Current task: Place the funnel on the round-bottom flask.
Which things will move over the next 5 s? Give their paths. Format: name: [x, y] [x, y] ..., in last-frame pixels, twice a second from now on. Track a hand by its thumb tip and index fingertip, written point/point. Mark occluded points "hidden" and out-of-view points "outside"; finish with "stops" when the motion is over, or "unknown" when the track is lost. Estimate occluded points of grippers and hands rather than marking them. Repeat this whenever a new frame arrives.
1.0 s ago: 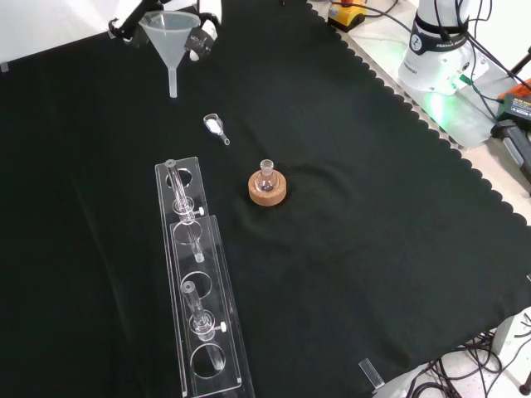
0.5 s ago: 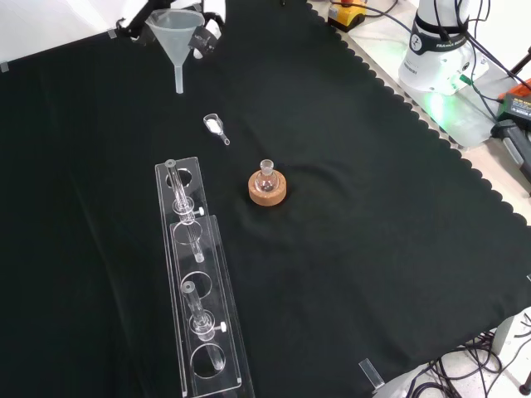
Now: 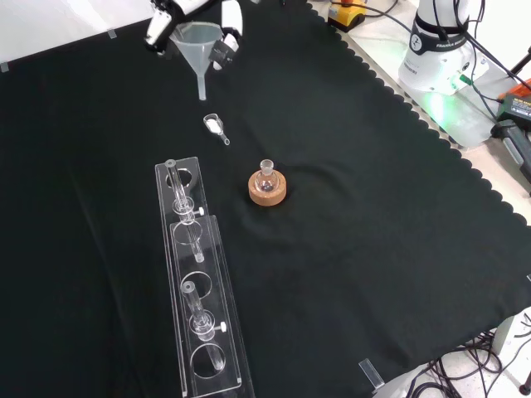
translucent plastic funnel: [197, 48] [212, 68] [216, 86] [234, 95] [261, 106] [268, 123] [260, 127] [254, 125] [254, 129] [254, 133] [255, 135]
white and black robot hand: [215, 57]/[169, 51] [229, 80]/[183, 71] [233, 99]/[187, 95] [251, 110]/[208, 106] [278, 119]/[236, 120] [288, 137]/[244, 137] [280, 142]/[237, 141] [270, 141]/[230, 139] [270, 147]/[231, 145] [271, 152]/[231, 152] [271, 153]/[232, 153]

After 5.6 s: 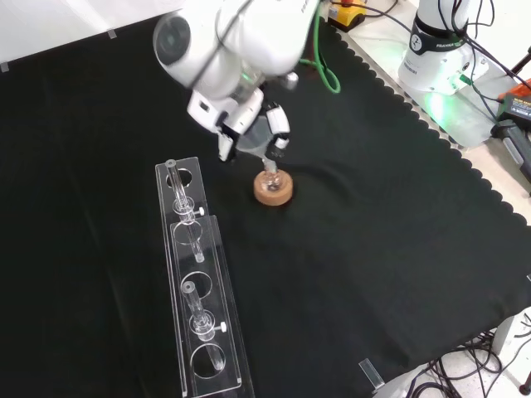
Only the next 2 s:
white and black robot hand: [271, 154]/[232, 155] [274, 162]/[234, 157] [279, 164]/[238, 157] [279, 161]/[228, 155] [280, 158]/[212, 155]

